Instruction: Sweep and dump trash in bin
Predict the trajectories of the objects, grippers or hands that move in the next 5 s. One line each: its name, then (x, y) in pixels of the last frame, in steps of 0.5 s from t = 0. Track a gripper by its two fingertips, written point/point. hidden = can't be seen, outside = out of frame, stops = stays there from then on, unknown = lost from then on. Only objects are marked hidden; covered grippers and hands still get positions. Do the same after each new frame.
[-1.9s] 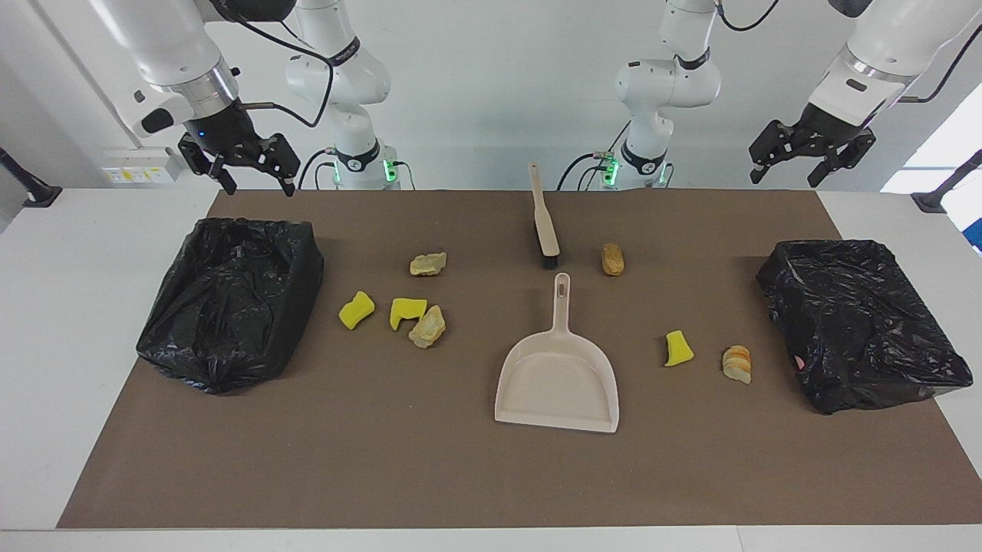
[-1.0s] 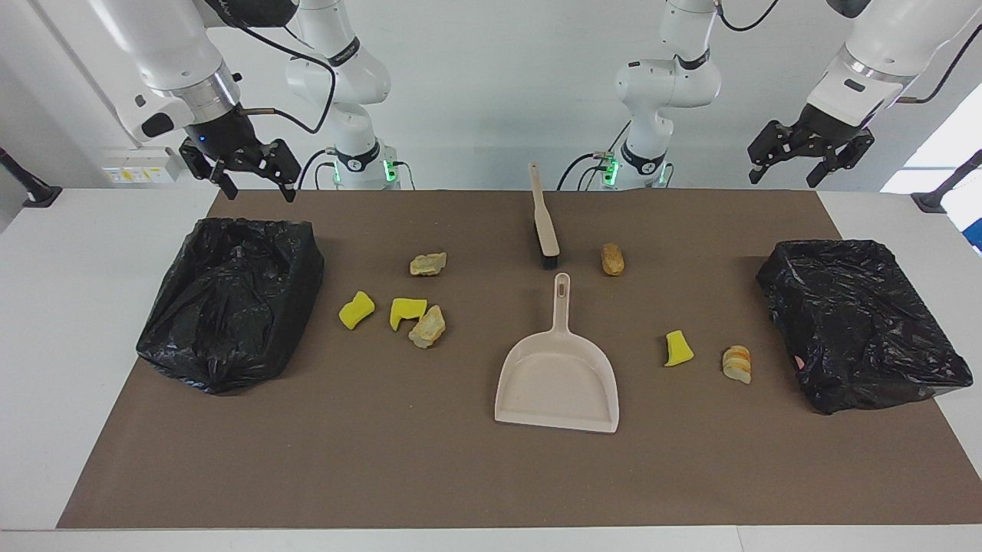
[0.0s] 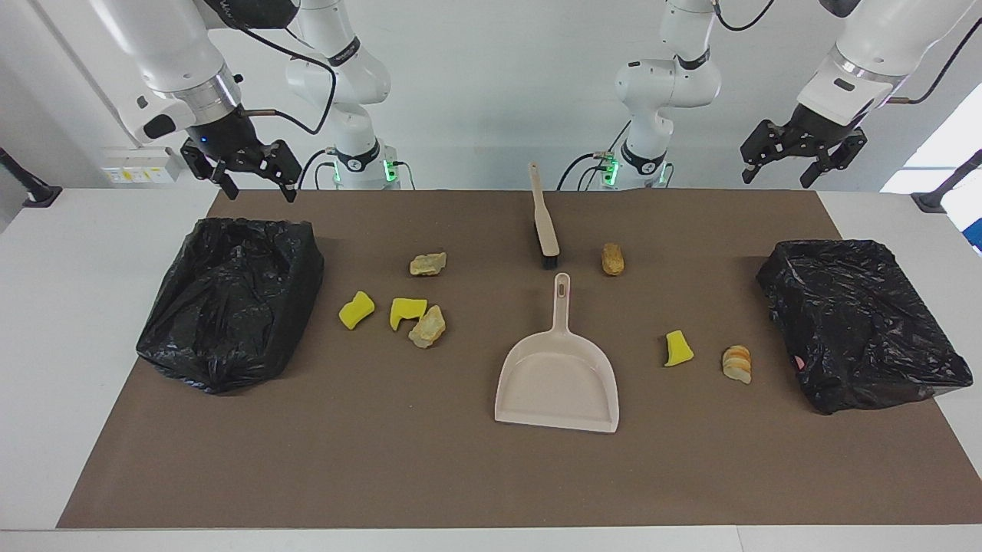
beige hand brush: (545, 222) (545, 222) (545, 222) (545, 222) (545, 222) (545, 222) (549, 223) (590, 233) (637, 257) (701, 287) (769, 324)
brown bread roll: (612, 259) (612, 259) (612, 259) (612, 259) (612, 259) (612, 259) (612, 259) (617, 259) (646, 259) stops
robot's left gripper: (742, 180)/(797, 183) (654, 189)/(703, 191) (569, 190)/(611, 191) (531, 191)/(568, 193) (521, 186)/(551, 187) (525, 186)/(545, 186) (540, 183)/(550, 183) (571, 195)/(581, 192) (618, 222)/(628, 219) (701, 239)/(714, 239) (768, 276)/(782, 278)
robot's right gripper: (238, 195)/(291, 198) (257, 194)/(311, 195) (295, 191)/(349, 188) (303, 189)/(357, 185) (316, 190)/(368, 185) (316, 189)/(368, 184) (316, 191)/(368, 186) (335, 204)/(386, 196) (428, 250)/(476, 244) (497, 277)/(542, 278) (540, 302)/(584, 304)

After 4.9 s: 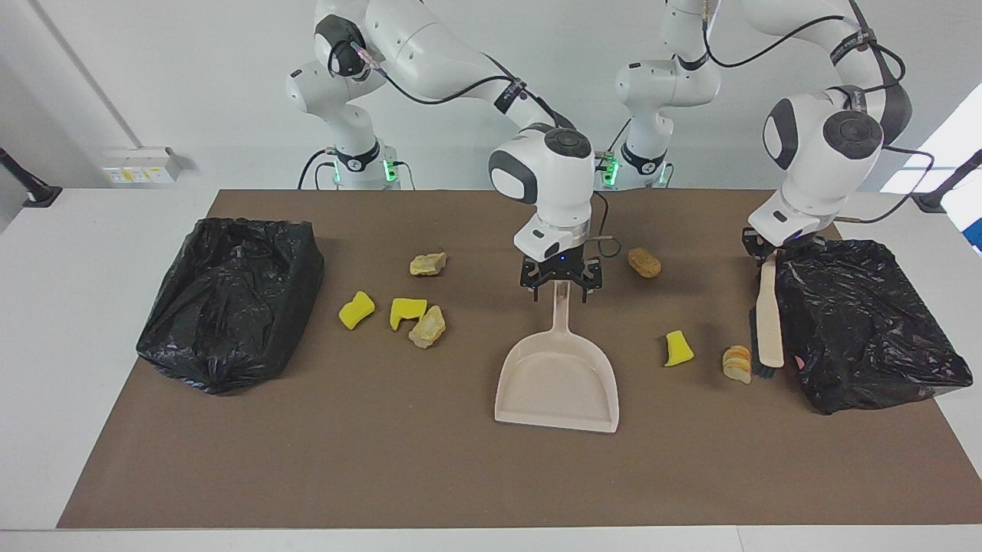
beige dustpan: (557, 373) (557, 373) (557, 373) (562, 373) (563, 351) (563, 324) (538, 305) stops
beige hand brush: (767, 316) (773, 349) (741, 334) (702, 312) (673, 287) (682, 281) (706, 271) (682, 256) (661, 267) (630, 268) (600, 267)
striped croissant piece: (736, 363) (736, 363) (723, 351) (685, 325) (654, 301) (646, 296) (646, 296) (646, 296) (643, 296) (611, 296) (580, 297)
yellow sponge piece: (678, 348) (678, 348) (678, 348) (668, 345) (643, 334) (637, 324) (637, 324) (637, 324) (635, 324) (615, 326) (596, 328)
robot's left gripper: (763, 263)/(777, 264) (774, 298)/(787, 300) (734, 274)/(746, 277) (707, 256)/(719, 259) (686, 240)/(697, 244) (685, 233)/(697, 235) (683, 224)/(694, 221) (649, 209)/(659, 206) (635, 230)/(645, 226) (630, 236)/(640, 235) (594, 226)/(604, 227)
robot's right gripper: (536, 298)/(580, 299) (546, 309)/(580, 310) (553, 313)/(568, 314) (540, 308)/(555, 306) (526, 295)/(538, 290) (514, 293)/(519, 284) (489, 293)/(489, 281) (477, 306)/(474, 294) stops

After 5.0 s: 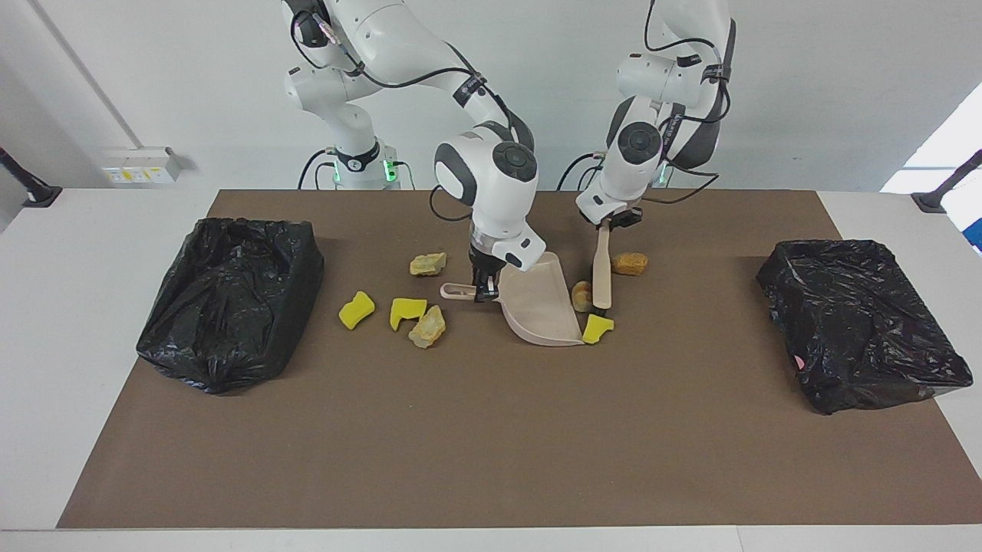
beige hand brush: (601, 268) (585, 254) (599, 240) (642, 228) (648, 235) (629, 260) (602, 282) (576, 286) (571, 275) (574, 267) (589, 255)
brown bread roll: (629, 264) (629, 264) (629, 264) (629, 264) (626, 265) (615, 276) (590, 299) (562, 307) (551, 303) (549, 304) (532, 305)
striped croissant piece: (583, 296) (557, 309) (542, 316) (542, 316) (542, 316) (542, 316) (542, 316) (534, 316) (527, 315) (526, 314) (506, 316)
yellow sponge piece: (597, 328) (587, 324) (582, 322) (582, 322) (582, 322) (582, 322) (580, 323) (562, 329) (555, 327) (555, 328) (536, 333)
robot's left gripper: (599, 227)/(609, 229) (561, 211)/(571, 214) (585, 196)/(596, 195) (622, 178)/(632, 174) (610, 201)/(618, 195) (587, 234)/(594, 229) (567, 252)/(575, 248) (555, 246)/(565, 245) (554, 227)/(564, 227) (569, 213)/(579, 212) (571, 206)/(581, 205)
robot's right gripper: (479, 301)/(476, 290) (480, 304)/(478, 292) (480, 304)/(478, 292) (480, 304)/(478, 292) (480, 304)/(478, 292) (480, 304)/(478, 292) (480, 303)/(478, 292) (480, 303)/(478, 292) (480, 303)/(478, 292) (476, 304)/(474, 292) (447, 302)/(446, 290)

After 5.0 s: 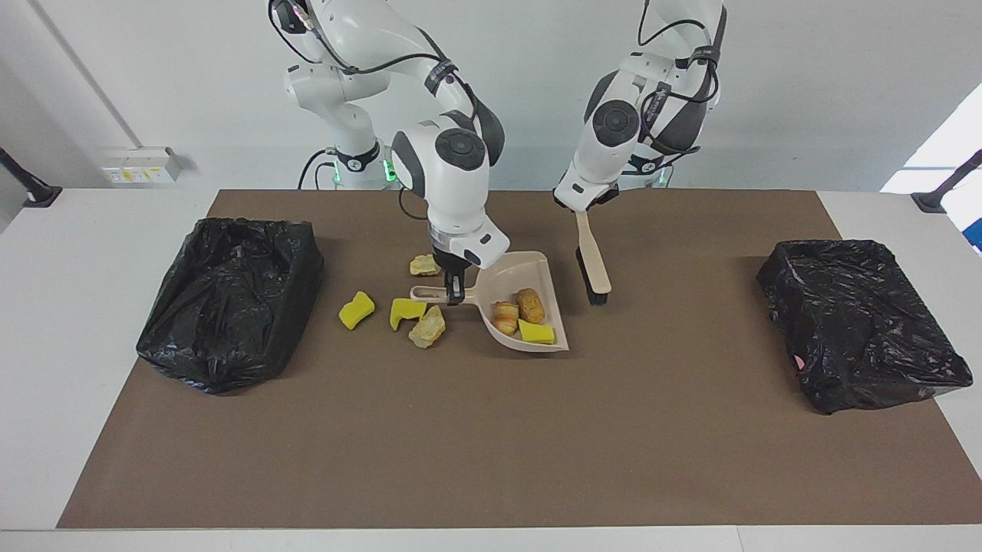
beige dustpan: (513, 302) (462, 284) (378, 272) (336, 267) (262, 257) (191, 246) (180, 240) (184, 238) (199, 239) (235, 254) (271, 276)
beige hand brush: (589, 255) (562, 227) (550, 217) (545, 213) stops
brown bread roll: (531, 305) (485, 288) (399, 279) (356, 274) (284, 269) (232, 266) (253, 265) (279, 261) (279, 261) (279, 261) hidden
striped croissant piece: (505, 316) (456, 302) (366, 291) (323, 287) (249, 275) (188, 262) (215, 268) (265, 284) (272, 288) (272, 288) hidden
yellow sponge piece: (535, 333) (488, 319) (394, 310) (348, 307) (268, 298) (198, 288) (209, 296) (232, 309) (221, 305) (221, 305) hidden
robot's left gripper: (569, 205)/(580, 203) (541, 179)/(551, 179) (537, 177)/(546, 176) (529, 174)/(539, 173) (529, 177)/(539, 176) (526, 180)/(543, 180) (530, 211)/(568, 212) (598, 261)/(643, 263) (692, 233)/(745, 233) (729, 196)/(786, 198) (739, 189)/(794, 191)
robot's right gripper: (445, 302)/(444, 289) (374, 287)/(374, 274) (304, 268)/(306, 254) (203, 250)/(211, 236) (133, 227)/(143, 214) (108, 205)/(120, 193) (104, 190)/(116, 179) (109, 190)/(122, 179) (116, 185)/(128, 175) (157, 201)/(172, 191) (220, 215)/(236, 209)

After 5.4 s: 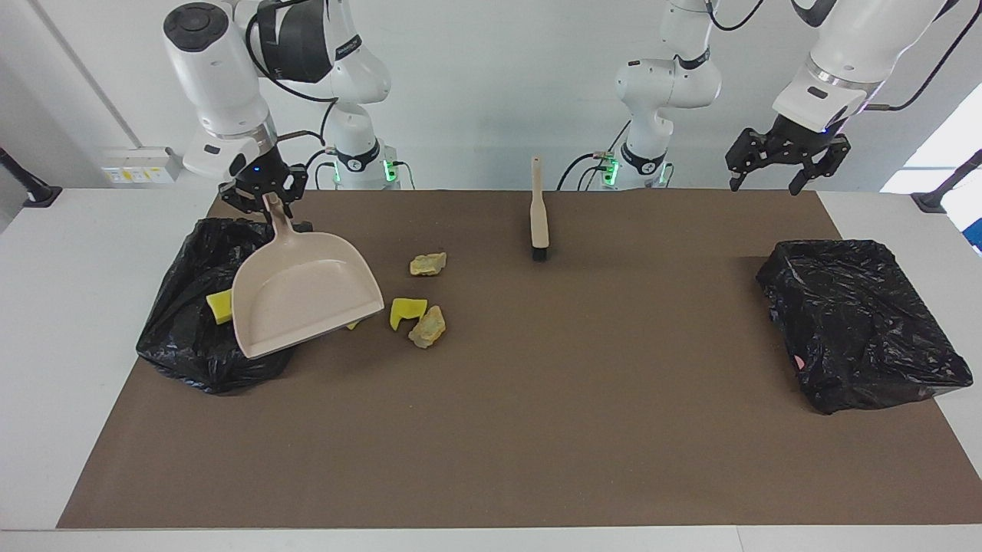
beige dustpan: (302, 285) (377, 283) (475, 284) (527, 301) (548, 325) (552, 344) (551, 353) stops
robot's left gripper: (739, 186)/(795, 189) (743, 185)/(798, 188) (745, 185)/(800, 187) (746, 185)/(801, 187) (743, 185)/(798, 187) (735, 184)/(790, 187) (735, 183)/(791, 187) (735, 184)/(791, 187) (741, 205)/(799, 208) (658, 261)/(714, 269) (578, 304)/(626, 311)
robot's right gripper: (283, 221)/(300, 216) (381, 220)/(397, 218) (464, 215)/(479, 215) (520, 233)/(536, 233) (537, 270)/(552, 269) (541, 294)/(555, 294) (538, 285)/(574, 285) (530, 245)/(572, 246) (525, 193)/(564, 196) (522, 179)/(558, 181) (518, 184)/(551, 187)

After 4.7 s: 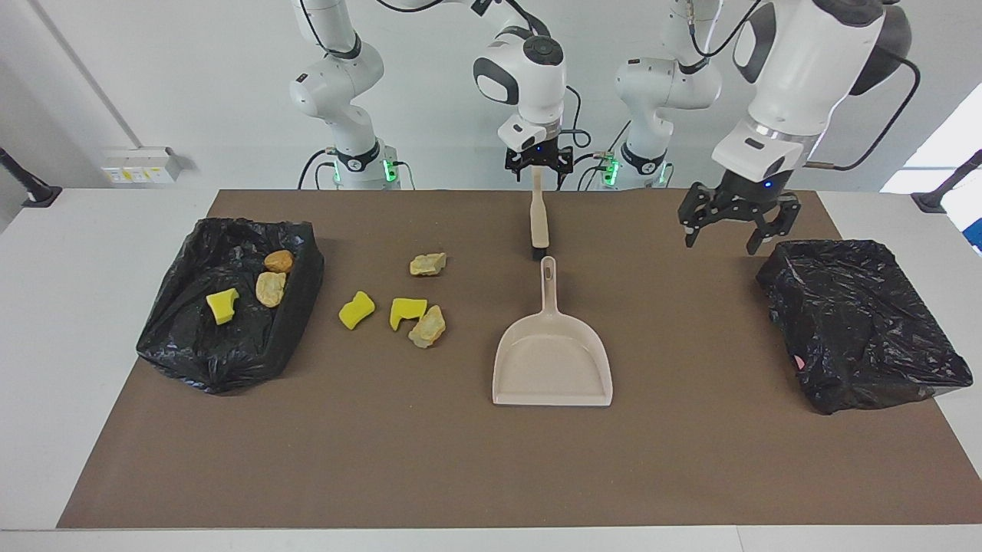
beige dustpan: (551, 353) (551, 353) (551, 353) (551, 353) (551, 353) (551, 353) (551, 353) (546, 356) (549, 341) (555, 324) (555, 308)
beige hand brush: (539, 215) (539, 215) (539, 215) (530, 216) (510, 211) (478, 208) (446, 215) (399, 235) (348, 270) (314, 295) (339, 297)
robot's left gripper: (631, 276)/(685, 284) (567, 306)/(614, 312) (543, 303)/(586, 308) (545, 297)/(587, 301) (541, 296)/(580, 300) (540, 296)/(579, 300) (538, 303)/(560, 306) (551, 307)/(565, 309) (568, 291)/(581, 297) (588, 281)/(598, 289) (596, 271)/(604, 281)
robot's right gripper: (521, 180)/(557, 182) (519, 187)/(549, 189) (521, 190)/(545, 192) (529, 192)/(538, 193) (512, 185)/(522, 186) (477, 175)/(487, 176) (438, 178)/(449, 179) (390, 202)/(401, 203) (344, 234)/(356, 234) (313, 256)/(325, 255) (334, 260)/(345, 259)

